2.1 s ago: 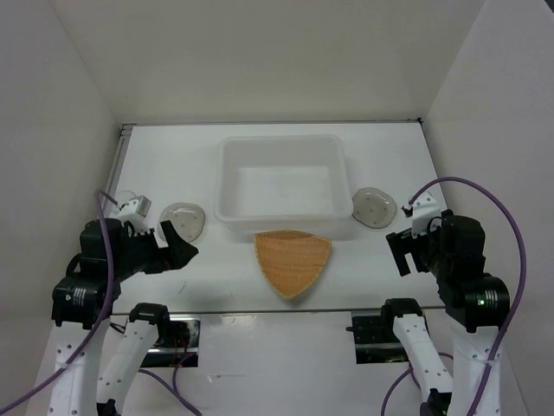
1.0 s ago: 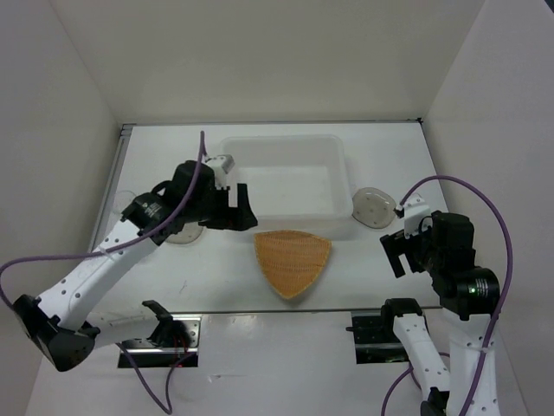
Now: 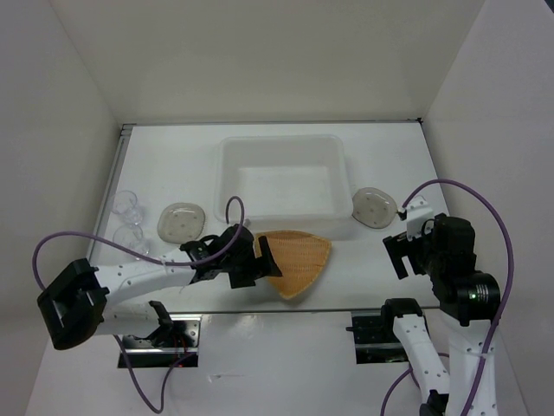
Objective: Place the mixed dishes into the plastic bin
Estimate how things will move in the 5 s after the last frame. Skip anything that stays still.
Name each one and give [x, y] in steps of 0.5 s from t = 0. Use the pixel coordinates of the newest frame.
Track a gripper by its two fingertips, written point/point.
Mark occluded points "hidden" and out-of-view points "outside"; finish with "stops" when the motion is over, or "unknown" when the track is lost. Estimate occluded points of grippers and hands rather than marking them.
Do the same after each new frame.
orange woven triangular tray: [293, 263] [293, 263] [312, 254] [317, 205] [314, 155] [304, 160] [302, 183] stops
robot's left gripper: [256, 283]/[280, 274] [269, 284]/[291, 272] [287, 279]/[287, 279] [298, 213]/[298, 213] [305, 182]/[305, 182] [300, 180]/[300, 180] [299, 202]/[302, 197] [295, 200]/[310, 179] [247, 140]/[276, 133] [225, 188]/[254, 193] [212, 185]/[241, 186]
robot's right gripper: [398, 256]/[432, 242] [398, 256]/[432, 242] [400, 256]/[432, 243] [407, 250]/[425, 245] [411, 248]/[427, 245] [413, 249]/[427, 246] [413, 249]/[427, 246] [408, 250]/[435, 245] [408, 209]/[446, 205] [402, 218]/[428, 223] [383, 205]/[403, 213]

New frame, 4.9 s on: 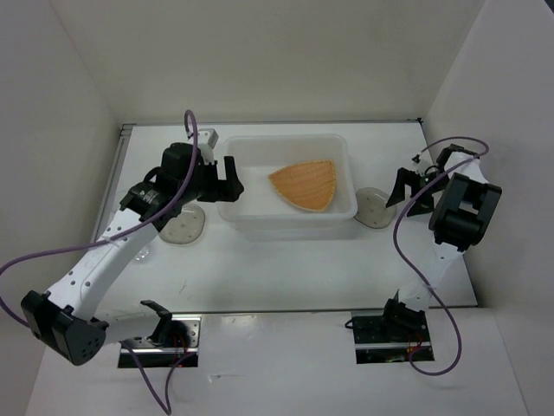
orange woven triangular tray: [305, 185] [305, 185] [305, 185] [305, 185] [305, 185] [311, 185] [316, 185] stops
smoky glass plate: [374, 208] [367, 207] [372, 204] [379, 140] [334, 152] [312, 174] [318, 179] stops
smoky glass plate: [181, 223] [181, 223] [181, 223] [181, 223] [181, 223] [181, 223] [181, 223] [181, 223] [181, 223] [198, 208] [210, 197]
robot's left gripper: [214, 186]/[242, 188] [199, 184]/[226, 178] [197, 187]/[225, 179] [176, 191]/[205, 180] [163, 201]/[191, 185] [154, 217]/[181, 198] [164, 223]/[191, 206] [158, 216]/[183, 204] [156, 215]/[179, 204] [177, 210]/[181, 208] [178, 199]/[178, 199]
robot's right gripper: [387, 206]/[406, 214] [377, 204]/[386, 209] [389, 209]/[389, 209] [425, 139]/[425, 139] [342, 149]/[342, 149] [328, 166]/[328, 166] [331, 154]/[351, 147] [363, 177]/[388, 174] [387, 191]/[415, 193] [385, 200]/[413, 202] [384, 201]/[411, 203]

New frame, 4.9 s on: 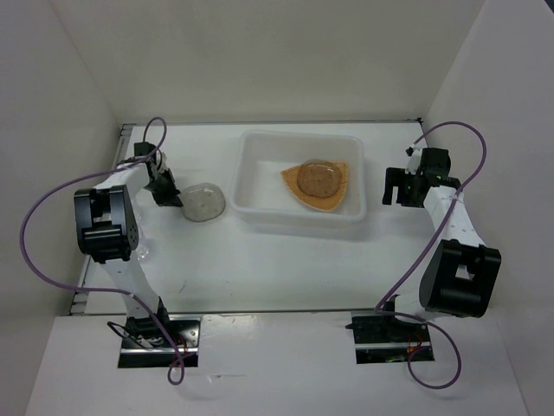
smoky glass plate: [202, 202] [257, 173] [312, 145] [314, 167] [316, 177] stops
clear plastic cup: [128, 208] [128, 208] [128, 208] [128, 208] [128, 208] hidden hidden [128, 208] [129, 209] [131, 195] [192, 165]
robot's left gripper: [181, 204]/[181, 204] [173, 132]/[173, 132] [288, 128]/[288, 128] [294, 165]/[294, 165] [295, 172]/[305, 169] [190, 108]/[212, 98] [135, 196]/[154, 183] [131, 194]/[151, 182] [122, 200]/[140, 188] [141, 195]/[144, 194] [211, 109]/[213, 108]
robot's right gripper: [384, 201]/[411, 203] [384, 201]/[411, 203] [382, 202]/[409, 205] [382, 202]/[408, 205] [380, 202]/[406, 205] [377, 204]/[403, 206] [376, 205]/[401, 208] [376, 206]/[401, 208] [376, 206]/[401, 208] [376, 213]/[401, 212] [374, 223]/[397, 215]

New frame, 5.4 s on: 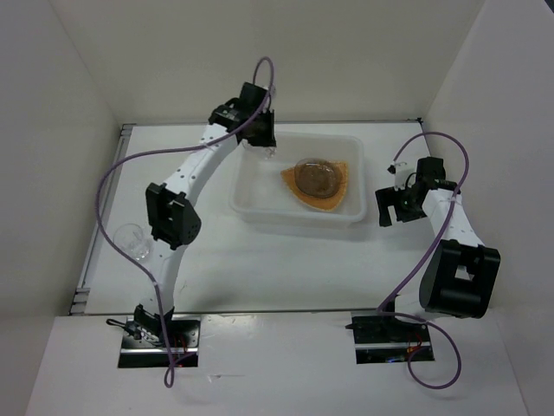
clear plastic cup: [260, 144] [264, 169] stops
clear plastic cup: [132, 242] [132, 242] [132, 242] [132, 242] [132, 242] [136, 235] [201, 168] [256, 176] [255, 189] [260, 189] [262, 189]
robot's left gripper: [272, 145]/[275, 145] [272, 171]/[275, 171] [259, 139]/[282, 139] [150, 181]/[180, 168] [130, 240]/[155, 223] [148, 229]/[149, 229] [178, 114]/[178, 114] [269, 176]/[269, 176] [266, 192]/[266, 192] [263, 168]/[285, 175] [148, 151]/[185, 146]
robot's right gripper: [381, 224]/[407, 218] [382, 223]/[408, 217] [382, 222]/[409, 217] [381, 223]/[407, 218] [378, 226]/[403, 220] [378, 226]/[403, 220] [378, 225]/[403, 220] [377, 225]/[403, 219] [377, 225]/[402, 219] [377, 225]/[403, 219] [373, 190]/[399, 184]

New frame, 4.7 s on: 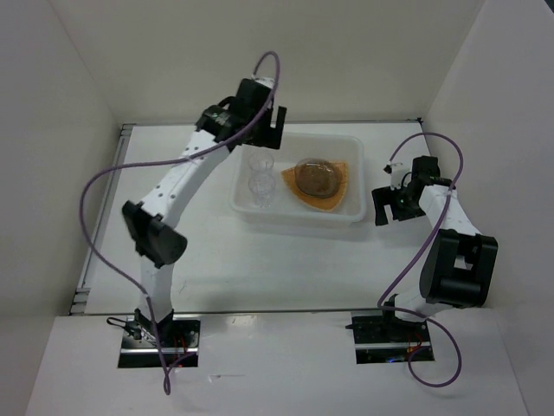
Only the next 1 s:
robot's left gripper: [249, 136]/[276, 141] [140, 191]/[174, 184] [115, 231]/[143, 220]
robot's right gripper: [376, 223]/[402, 217] [373, 190]/[398, 184] [374, 192]/[400, 185]

